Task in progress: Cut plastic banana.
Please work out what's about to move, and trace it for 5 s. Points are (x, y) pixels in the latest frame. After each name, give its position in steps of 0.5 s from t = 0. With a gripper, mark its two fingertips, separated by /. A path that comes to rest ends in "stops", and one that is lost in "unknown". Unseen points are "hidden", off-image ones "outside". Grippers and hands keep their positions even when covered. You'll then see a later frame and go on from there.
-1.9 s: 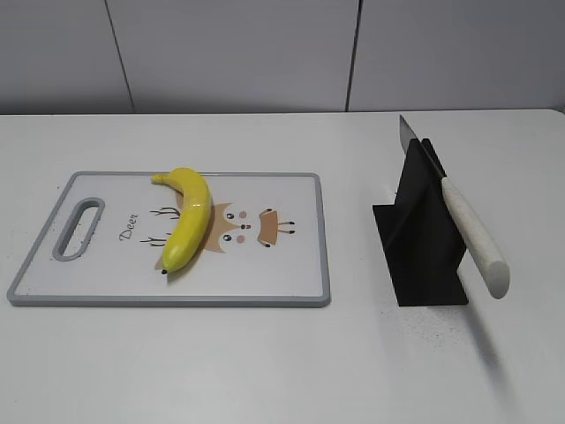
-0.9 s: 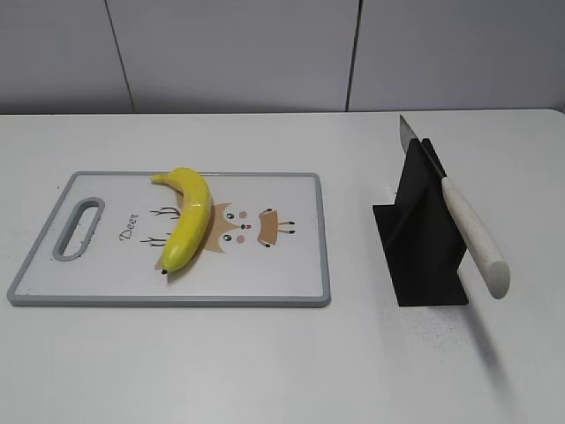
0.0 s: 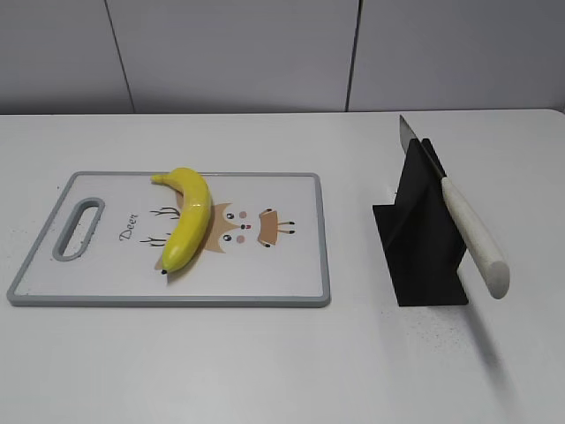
white-handled kitchen knife: (453, 203) (453, 203) (453, 203) (453, 203) (453, 203) (453, 203) (453, 203) (455, 204) (456, 191) (461, 167) (467, 119)
robot's right gripper: outside outside outside outside (478, 213)/(537, 202) (459, 250)/(512, 239) (461, 272)/(491, 266) (460, 272)/(481, 270) (464, 262)/(485, 260) (466, 221)/(487, 220) (486, 170)/(508, 169)

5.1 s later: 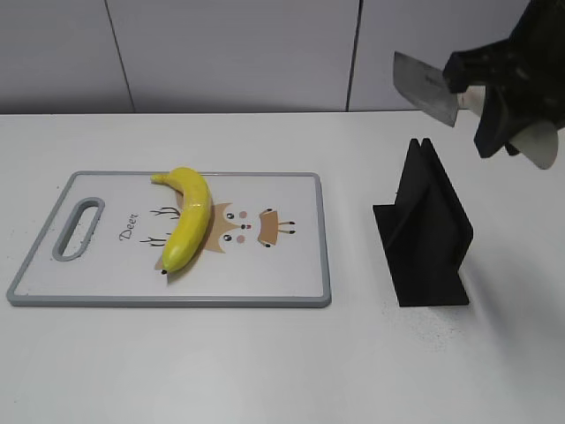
white-handled kitchen knife: (469, 105) (431, 41) (269, 91) (242, 130) (217, 134) (208, 136) (204, 150) (198, 159) stops
robot's left gripper: outside outside outside outside outside outside (72, 45)/(74, 89) (128, 106)/(124, 143) (148, 136)/(144, 168) (148, 139)/(146, 160) (149, 149)/(147, 168)
robot's right gripper: (486, 145)/(507, 144) (476, 81)/(493, 74) (389, 119)/(391, 105) (354, 164)/(353, 151) (319, 147)/(320, 136) (317, 160)/(317, 149) (312, 161)/(312, 150) (305, 173)/(305, 163) stops

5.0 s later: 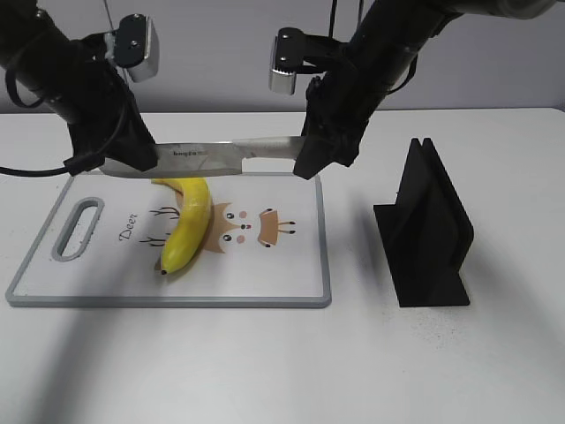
white-handled kitchen knife: (200, 158) (205, 161) (213, 172) (218, 186) (222, 190) (218, 185) (216, 169) (214, 165) (222, 154) (241, 131) (275, 91)
robot's left gripper: (149, 151)/(147, 168) (149, 166)/(148, 167) (166, 178)/(166, 178) (175, 203)/(175, 204) (180, 211)/(180, 211) (173, 205)/(173, 205) (168, 181)/(168, 183) (175, 146)/(173, 185) (138, 93)/(146, 131) (30, 67)/(59, 92) outside
robot's right gripper: (302, 172)/(303, 162) (303, 171)/(303, 161) (313, 177)/(313, 166) (315, 208)/(315, 199) (316, 213)/(316, 204) (312, 204)/(312, 194) (312, 185)/(312, 175) (312, 185)/(312, 175) (315, 174)/(315, 164) (313, 171)/(319, 165) (318, 138)/(330, 135)

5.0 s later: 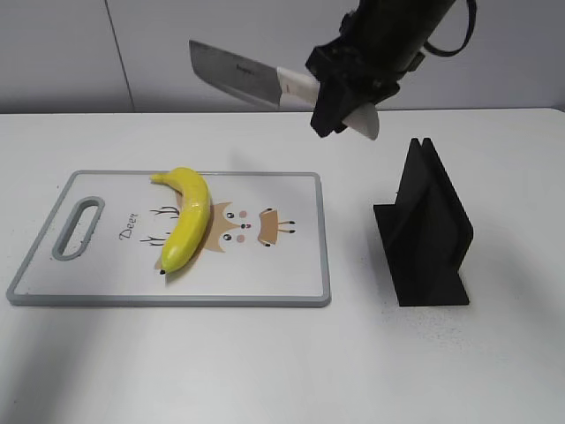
white-handled kitchen knife: (277, 87) (327, 55) (381, 69) (418, 66) (455, 64) (485, 90) (500, 132) (498, 144) (493, 150) (484, 164) (474, 180)
robot's right gripper: (320, 130)/(332, 128) (350, 94)/(365, 94) (406, 122)/(423, 121) (432, 111)/(451, 111) (464, 103)/(484, 105) (520, 146)/(543, 151) (525, 181)/(548, 185) (497, 203)/(519, 206) (497, 202)/(519, 204) (493, 210)/(514, 211) (484, 222)/(505, 223)

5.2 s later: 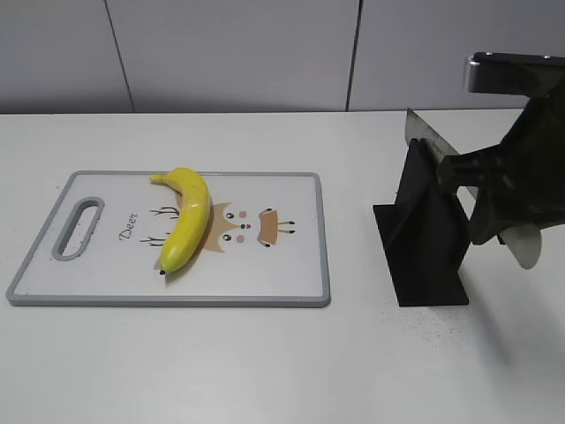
white-handled kitchen knife: (470, 186) (466, 195) (461, 203) (458, 210) stops
robot's right gripper: (477, 232)/(498, 232) (466, 241)/(486, 241) (454, 248)/(502, 249) (450, 214)/(514, 217) (554, 133)/outside outside outside outside outside outside outside

